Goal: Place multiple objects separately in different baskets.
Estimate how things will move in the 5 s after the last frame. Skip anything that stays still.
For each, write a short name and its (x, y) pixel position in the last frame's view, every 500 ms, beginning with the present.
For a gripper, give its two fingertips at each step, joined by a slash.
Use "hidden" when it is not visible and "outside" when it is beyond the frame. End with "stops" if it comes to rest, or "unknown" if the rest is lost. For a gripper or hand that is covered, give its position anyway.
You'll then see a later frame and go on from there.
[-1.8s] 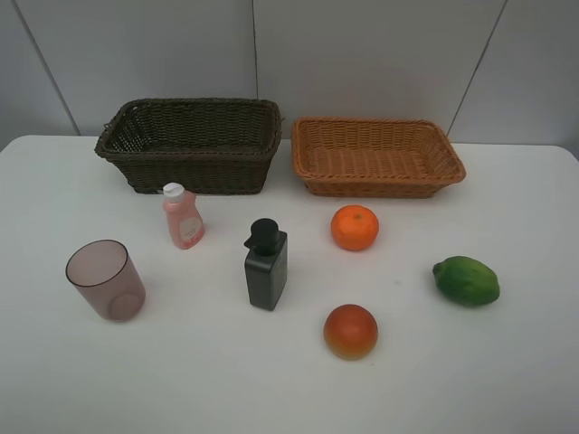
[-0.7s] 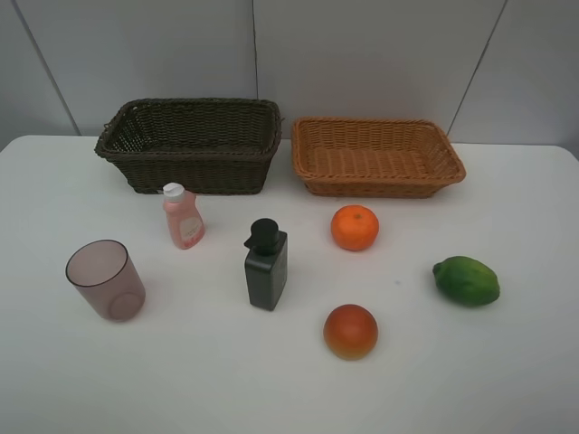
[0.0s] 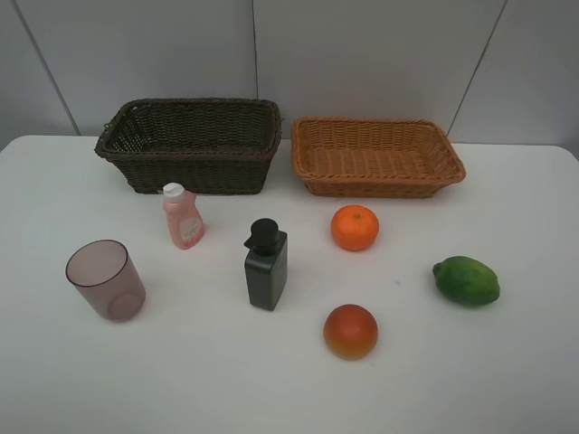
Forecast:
green lime-like fruit: (467, 280) (467, 280) (467, 280) (467, 280) (467, 280) (467, 280) (467, 279) (467, 277) (466, 274) (462, 236) (437, 151)
right gripper: outside outside (458, 257)/(520, 247) (466, 268)/(506, 245) (476, 283)/(487, 242) (460, 294)/(475, 253) (456, 300)/(472, 257) (453, 302)/(470, 258) (452, 300)/(469, 255) (441, 258)/(473, 227) (411, 158)/(460, 147)

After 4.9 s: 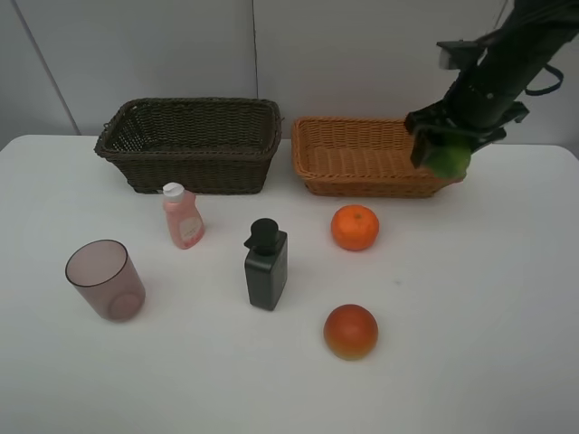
green lime-like fruit: (443, 156) (405, 126) (392, 146) (385, 149) (379, 146) hidden hidden hidden hidden hidden hidden
right gripper: (417, 164)/(467, 152) (382, 131)/(426, 126) (370, 149)/(414, 144) (356, 141)/(410, 139) (350, 175)/(416, 177) (326, 190)/(390, 196) (326, 204)/(391, 209) (325, 221)/(387, 224) (326, 227)/(384, 229) (328, 231)/(382, 233) (332, 230)/(384, 230)

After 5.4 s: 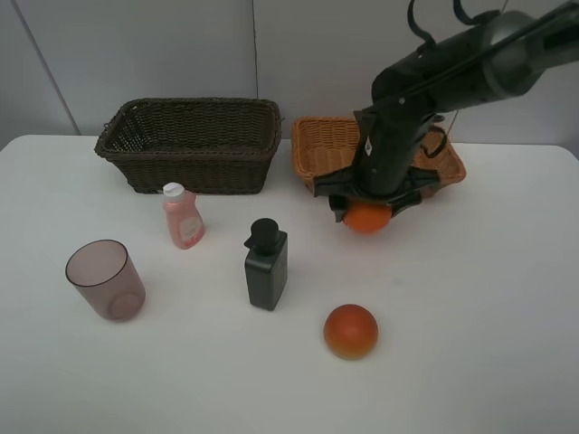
orange: (366, 211) (365, 180) (353, 125) (347, 124) (343, 131) (339, 136) stops
right gripper: (339, 221)/(393, 215) (334, 197)/(394, 181) (325, 138)/(380, 127) (323, 131)/(371, 125) (324, 135)/(373, 130) (326, 138)/(376, 132) (331, 149)/(386, 142) (370, 247)/(398, 225) (385, 320)/(370, 253) (371, 340)/(356, 272) (369, 352)/(359, 288)

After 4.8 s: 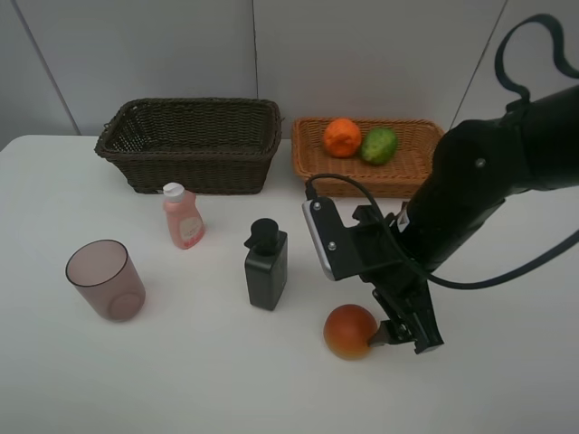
red-yellow peach: (350, 332) (350, 332) (350, 332) (350, 332) (349, 331) (349, 330) (348, 329) (370, 268) (399, 187) (411, 147) (408, 144)
right gripper: (370, 344)/(360, 278) (368, 361)/(357, 297) (365, 364)/(354, 299) (362, 367)/(352, 302) (359, 364)/(351, 304) (354, 360)/(350, 306) (350, 356)/(349, 308) (364, 288)/(379, 252) (383, 198)/(417, 178) (391, 152)/(434, 142) (389, 146)/(429, 141)

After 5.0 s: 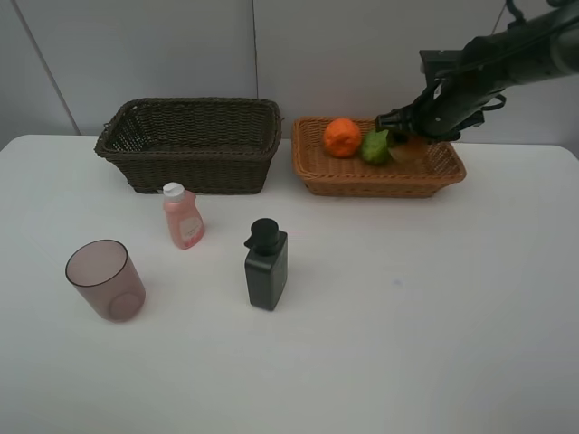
red-yellow peach: (408, 144) (405, 159) stops
right gripper: (389, 146)/(429, 141) (382, 156)/(432, 151) (400, 156)/(462, 158) (442, 148)/(520, 150) (467, 155)/(552, 158) (503, 155)/(577, 159) (575, 128)/(577, 134) outside outside outside outside

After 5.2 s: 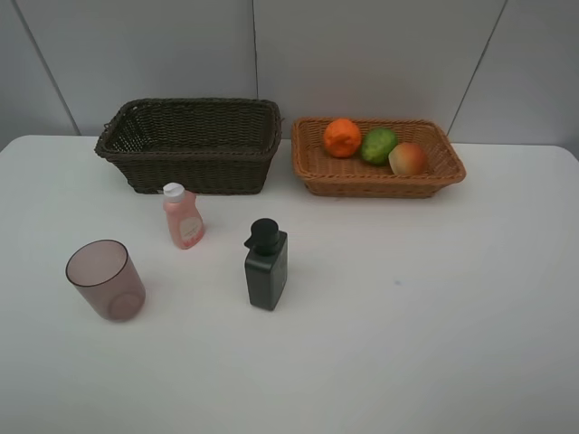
left gripper: outside outside outside outside outside outside outside outside (165, 162)/(110, 141) (177, 188)/(127, 165) (192, 218)/(148, 195)

